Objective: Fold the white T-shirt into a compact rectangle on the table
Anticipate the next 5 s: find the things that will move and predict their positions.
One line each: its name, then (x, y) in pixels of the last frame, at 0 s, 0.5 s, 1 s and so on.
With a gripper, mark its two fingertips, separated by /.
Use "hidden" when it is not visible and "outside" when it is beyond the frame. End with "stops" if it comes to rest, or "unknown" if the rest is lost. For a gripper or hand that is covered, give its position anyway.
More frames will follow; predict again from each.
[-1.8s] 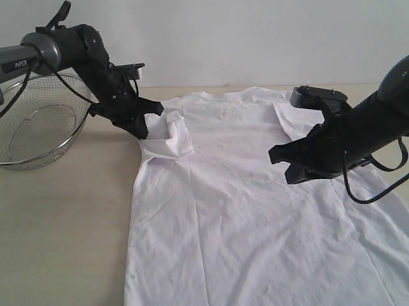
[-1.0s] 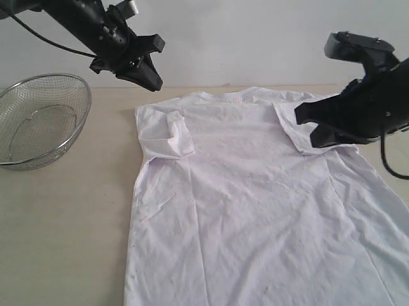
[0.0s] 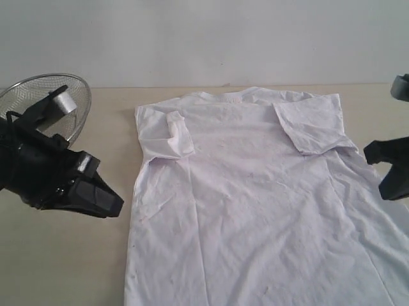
robot's left gripper: (111, 213)/(122, 211) (100, 277)/(123, 271) outside outside outside outside outside outside outside outside outside
robot's right gripper: (380, 191)/(380, 191) (407, 232)/outside outside outside outside outside outside outside outside outside outside

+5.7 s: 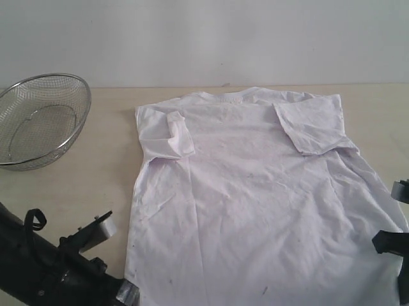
white T-shirt: (259, 210) (259, 208) (262, 195) (258, 172) (258, 155) (252, 146) (250, 143) (250, 142) stops
robot's left gripper: outside (149, 286)/(151, 286) (158, 220)/(161, 220) (150, 164)/(153, 163) (159, 127)/(162, 126) (144, 111)/(146, 110) (143, 101)/(145, 100) (143, 108)/(145, 107) (136, 103)/(147, 99) (132, 100)/(140, 97) (108, 179)/(131, 173)
robot's right gripper: (397, 301)/(398, 301) (395, 267)/(396, 267) (375, 197)/(375, 197) (355, 164)/(355, 164) (344, 124)/(344, 125) (336, 104)/(336, 104) (336, 97)/(336, 97) (332, 93)/(332, 93) (329, 96)/(330, 97) (330, 96)/(353, 113) (353, 137)/(378, 157)

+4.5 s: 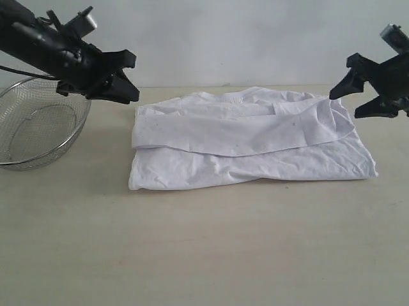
white T-shirt: (249, 140) (249, 140) (249, 140) (249, 140) (248, 141) (246, 143) (243, 154) (241, 172) (239, 190) (238, 201) (238, 201)
robot's left gripper: (132, 100)/(140, 97) (108, 179)/(131, 173) (114, 183)/(136, 176) (122, 182)/(143, 175) (135, 183)/(155, 175) (147, 183)/(149, 182) (129, 194)/(131, 193) (110, 229)/(112, 229) (88, 257)/(112, 257) (84, 208)/(109, 210) (83, 211)/(109, 212)
robot's right gripper: (330, 96)/(353, 113) (353, 137)/(378, 157) (355, 143)/(381, 161) (336, 154)/(361, 169) (340, 155)/(360, 166) (350, 162)/(350, 162) (356, 179)/(356, 179) (371, 216)/(371, 216) (364, 223)/(395, 237) (366, 168)/(389, 175) (349, 172)/(370, 174)

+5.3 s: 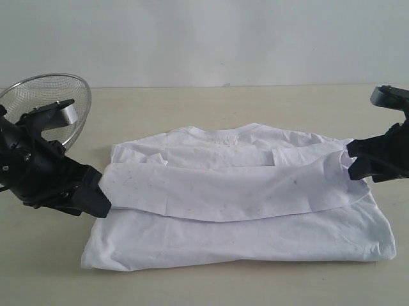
robot's left gripper: (83, 211)/(109, 212) (83, 211)/(109, 212) (83, 211)/(109, 212) (83, 211)/(109, 212) (83, 211)/(109, 212) (83, 211)/(109, 212) (83, 211)/(109, 212) (83, 214)/(109, 215) (103, 219)/(128, 216) (111, 202)/(135, 199) (112, 210)/(136, 207)
robot's right gripper: (348, 175)/(370, 178) (347, 179)/(368, 182) (348, 188)/(360, 190) (356, 176)/(356, 176) (345, 154)/(346, 154) (345, 126)/(345, 126) (356, 126)/(356, 126) (359, 125)/(360, 126) (347, 124)/(362, 132) (339, 128)/(354, 137) (339, 129)/(354, 137)

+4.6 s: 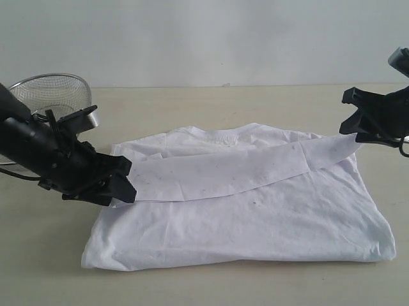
robot's left gripper: (111, 202)/(135, 199) (112, 210)/(136, 206) (120, 205)/(125, 204) (120, 197)/(123, 196) (128, 142)/(130, 142) (120, 131)/(122, 130) (122, 123)/(124, 122) (122, 125)/(124, 125) (120, 124)/(122, 124) (117, 122)/(119, 121) (122, 111)/(124, 111)
robot's right gripper: (339, 128)/(354, 137) (339, 129)/(354, 137) (337, 130)/(351, 138) (336, 132)/(351, 139) (337, 132)/(351, 139) (342, 129)/(357, 137) (348, 128)/(364, 134) (348, 152)/(363, 158) (351, 145)/(351, 145) (341, 112)/(352, 119) (340, 106)/(342, 107)

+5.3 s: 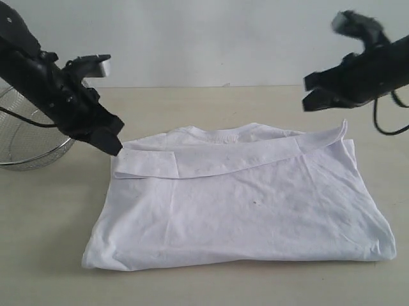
white T-shirt: (238, 200) (238, 200) (238, 200) (236, 198) (234, 194) stops
robot's left gripper: (118, 153)/(120, 153) (124, 188)/(125, 189) (123, 190)/(125, 191) (124, 191)/(125, 192) (125, 200)/(127, 200) (124, 207)/(126, 208) stops
robot's right gripper: (299, 109)/(299, 109) (235, 167)/(235, 167) (230, 187)/(230, 187) (225, 182)/(225, 182) (215, 166)/(215, 166) (219, 121)/(219, 121) (238, 116)/(238, 116) (211, 149)/(211, 149) (200, 157)/(200, 157) (189, 101)/(189, 101) (201, 145)/(201, 145)

